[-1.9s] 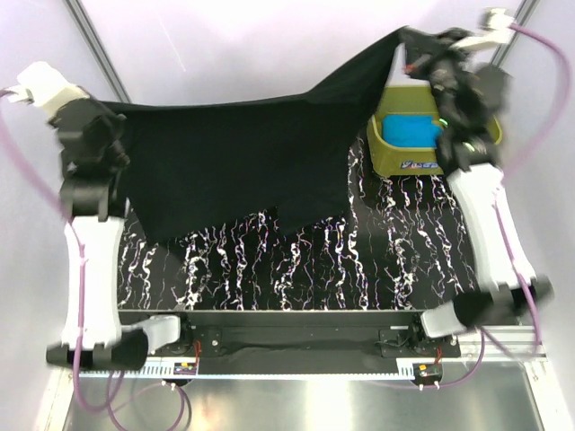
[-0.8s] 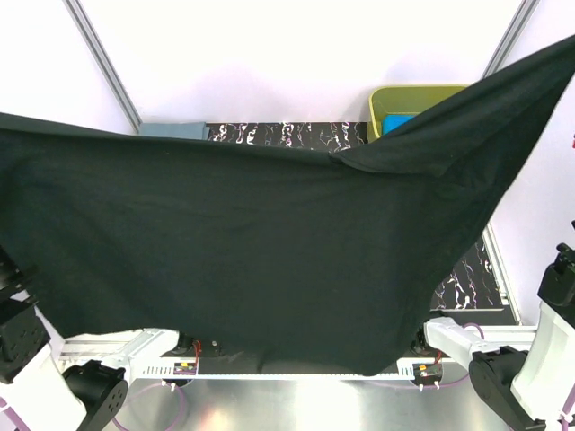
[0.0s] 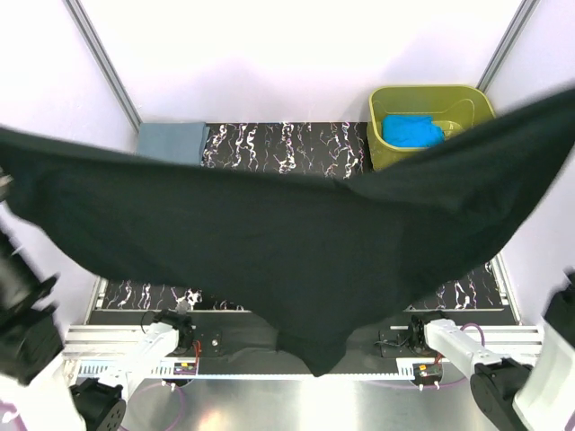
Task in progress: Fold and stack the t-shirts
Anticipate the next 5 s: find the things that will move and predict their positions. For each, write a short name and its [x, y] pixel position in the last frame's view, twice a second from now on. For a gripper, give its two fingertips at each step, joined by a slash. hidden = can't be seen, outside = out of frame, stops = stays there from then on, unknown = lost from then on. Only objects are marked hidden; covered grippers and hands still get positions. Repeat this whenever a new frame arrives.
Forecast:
black t-shirt: [301, 226] [284, 225] [271, 226] [271, 221] [269, 226] [268, 229] [267, 233] [267, 234] stops
left gripper: outside [99, 134]/[101, 138] [176, 162]/[177, 165] [173, 162]/[175, 165] [167, 168]/[169, 170] [163, 175]/[165, 177] [159, 182]/[161, 183] [165, 188]/[166, 190] [166, 193]/[167, 196] [164, 198]/[165, 201] [162, 199]/[163, 202]
right gripper: outside [437, 38]/[440, 42] [343, 75]/[344, 79] [336, 97]/[338, 100] [343, 129]/[345, 131] [348, 136]/[350, 139] [353, 144]/[354, 146] [356, 160]/[358, 161] [354, 164]/[356, 166] stops

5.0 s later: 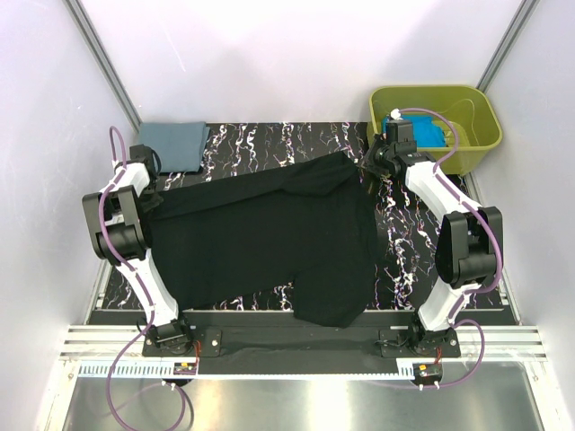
left gripper: [162, 199]/[163, 202] [162, 200]/[163, 203] [163, 203]/[164, 205] [162, 204]/[163, 207] [162, 205]/[163, 208] [160, 200]/[155, 208] [158, 191]/[143, 207] [169, 197]/[150, 214] stops
right gripper: [358, 165]/[360, 167] [360, 170]/[361, 171] [359, 173]/[361, 175] [358, 175]/[360, 177] [359, 186]/[361, 187] [360, 192]/[363, 194] [360, 192]/[363, 194] [362, 196]/[365, 198] [359, 193]/[363, 196] [352, 197]/[367, 203] [333, 158]/[349, 161]

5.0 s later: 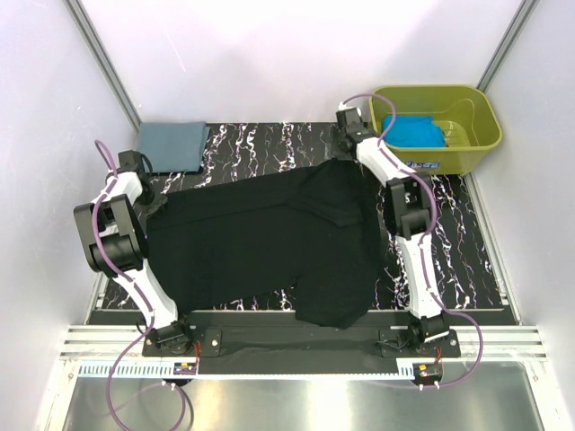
left gripper: [167, 198]/[147, 216] [168, 202]/[149, 220] [165, 204]/[147, 221] [162, 204]/[145, 221] [156, 206]/[141, 224] [149, 209]/[138, 228] [155, 214]/[144, 234] [152, 209]/[143, 230] [148, 208]/[142, 225] [146, 209]/[142, 221] [145, 210]/[143, 218]
right gripper: [333, 158]/[349, 161] [333, 157]/[348, 160] [343, 158]/[352, 160] [349, 158]/[354, 160] [339, 163]/[348, 166] [323, 171]/[339, 175] [318, 184]/[335, 188] [318, 187]/[335, 190] [319, 188]/[335, 191] [320, 193]/[336, 198] [321, 201]/[337, 205]

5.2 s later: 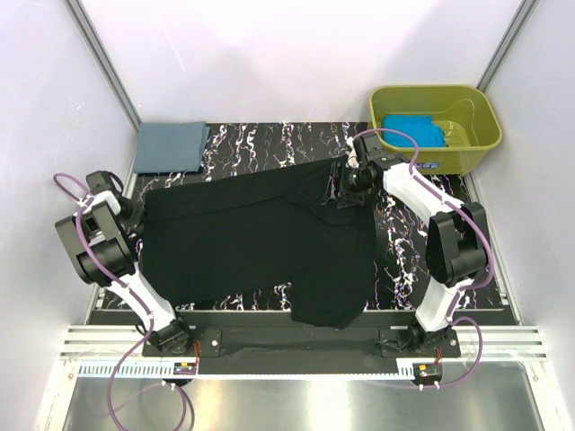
right gripper: [322, 204]/[338, 208] [331, 208]/[345, 212] [341, 212]/[353, 216] [348, 216]/[355, 217] [352, 210]/[357, 210] [351, 208]/[361, 211] [344, 190]/[360, 194] [336, 172]/[354, 175] [343, 170]/[362, 175] [355, 193]/[370, 200] [353, 207]/[365, 211]

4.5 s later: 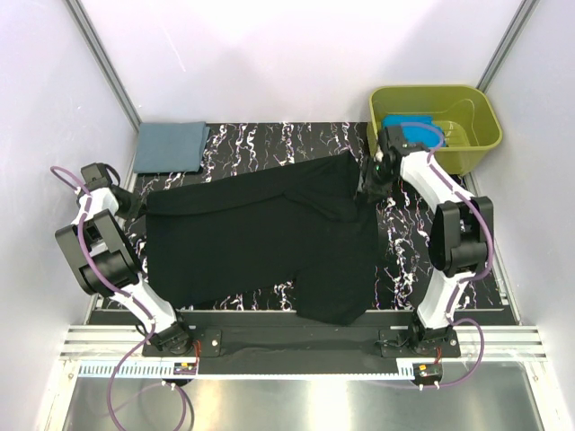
left gripper: [146, 208]/[146, 212] [146, 209]/[146, 212] [146, 209]/[146, 213] [146, 209]/[146, 213] [146, 210]/[146, 213] [146, 212]/[146, 215] [147, 215]/[146, 219] [147, 222]/[146, 226] [147, 223]/[143, 231] [147, 218]/[139, 234] [160, 192]/[147, 208]
right gripper: [356, 197]/[370, 203] [353, 207]/[365, 211] [351, 214]/[360, 216] [352, 214]/[358, 216] [353, 213]/[357, 214] [357, 206]/[361, 207] [361, 201]/[364, 202] [363, 207]/[366, 208] [364, 204]/[370, 208] [363, 195]/[376, 203] [351, 174]/[369, 180]

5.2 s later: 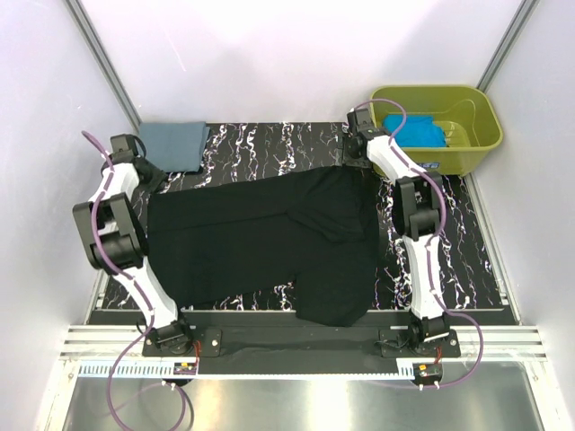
left gripper: [168, 177]/[154, 192] [169, 185]/[155, 201] [182, 191]/[174, 207] [224, 208]/[233, 221] [225, 216]/[235, 228] [226, 218]/[235, 230] [226, 222]/[236, 233] [230, 220]/[241, 232] [251, 219]/[262, 231] [248, 225]/[259, 235] [247, 226]/[258, 236]
right gripper: [343, 164]/[364, 168] [348, 162]/[361, 163] [343, 166]/[356, 167] [318, 189]/[337, 187] [320, 222]/[338, 218] [325, 218]/[335, 217] [327, 200]/[333, 199] [325, 181]/[339, 179] [331, 192]/[347, 193] [328, 195]/[339, 200] [327, 203]/[337, 208]

